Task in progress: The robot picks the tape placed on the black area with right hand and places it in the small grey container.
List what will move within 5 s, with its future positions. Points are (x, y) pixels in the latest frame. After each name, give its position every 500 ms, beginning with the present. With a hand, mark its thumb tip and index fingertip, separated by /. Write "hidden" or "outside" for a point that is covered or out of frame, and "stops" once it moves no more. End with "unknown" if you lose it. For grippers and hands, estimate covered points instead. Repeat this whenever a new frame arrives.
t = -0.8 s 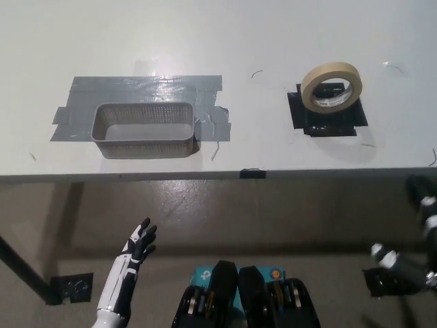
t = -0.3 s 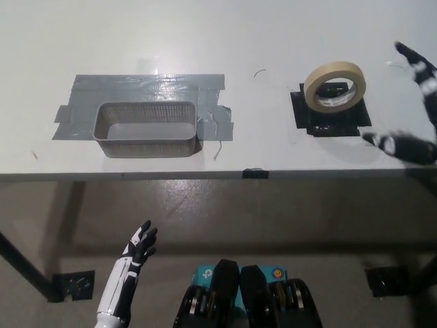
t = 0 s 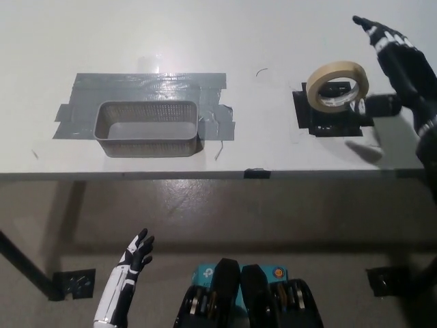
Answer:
beige masking tape roll: (336, 87) (336, 87) (336, 87) (336, 87) (336, 87) (335, 88) (325, 83) (283, 44) (198, 36) (151, 78) (159, 109)
left robot hand: (152, 238)/(145, 230) (152, 239)/(145, 231) (152, 239)/(146, 231) (153, 239)/(147, 231) (153, 238)/(147, 231) (153, 238)/(147, 230) (153, 237)/(146, 229) (153, 233)/(147, 225) (160, 230)/(154, 222) (170, 231)/(163, 222) (180, 231)/(170, 219)
right robot hand: (350, 105)/(354, 18) (342, 98)/(347, 22) (333, 97)/(338, 28) (327, 97)/(331, 30) (326, 95)/(329, 30) (323, 90)/(326, 44) (316, 83)/(317, 50) (285, 47)/(280, 20) (206, 40)/(190, 8) (154, 82)/(136, 39) (163, 113)/(150, 73)

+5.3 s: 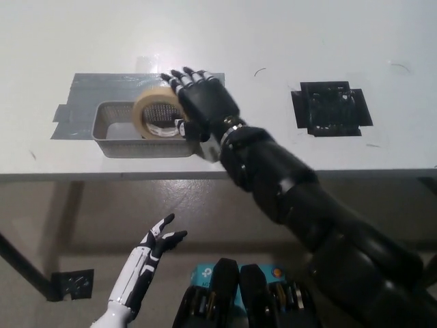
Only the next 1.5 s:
left robot hand: (186, 233)/(173, 215) (186, 238)/(172, 218) (174, 227)/(167, 217) (161, 220)/(155, 212)
right robot hand: (175, 124)/(162, 75) (178, 96)/(178, 19) (255, 132)/(275, 55) (306, 234)/(341, 172)

